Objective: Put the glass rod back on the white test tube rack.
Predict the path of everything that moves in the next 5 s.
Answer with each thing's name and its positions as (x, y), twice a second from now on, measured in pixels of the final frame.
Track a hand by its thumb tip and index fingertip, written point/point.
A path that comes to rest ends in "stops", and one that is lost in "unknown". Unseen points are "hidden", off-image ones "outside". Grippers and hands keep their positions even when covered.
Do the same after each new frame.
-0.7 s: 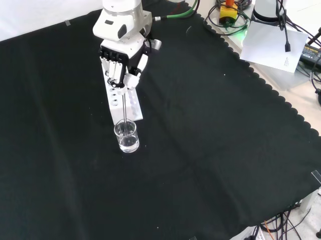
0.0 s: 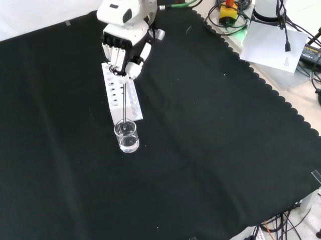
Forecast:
glass rod: (124, 103) (120, 86) (115, 69) (110, 53) (111, 55) (110, 59) (108, 62) (107, 60) (108, 60) (110, 66) (111, 72)
white five-fingered robot hand: (129, 75)/(123, 80) (124, 58)/(117, 62) (118, 41)/(112, 44) (113, 23)/(106, 26) (113, 26)/(106, 29) (111, 31)/(105, 34) (109, 34)/(102, 37) (107, 33)/(101, 36) (109, 33)/(102, 36) (111, 39)/(104, 43) (111, 47)/(104, 50)

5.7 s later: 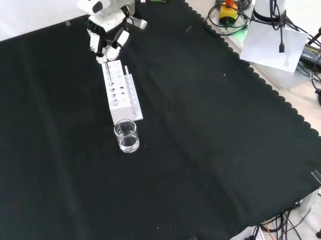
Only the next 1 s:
white five-fingered robot hand: (109, 56)/(102, 60) (109, 60)/(102, 64) (110, 59)/(95, 65)

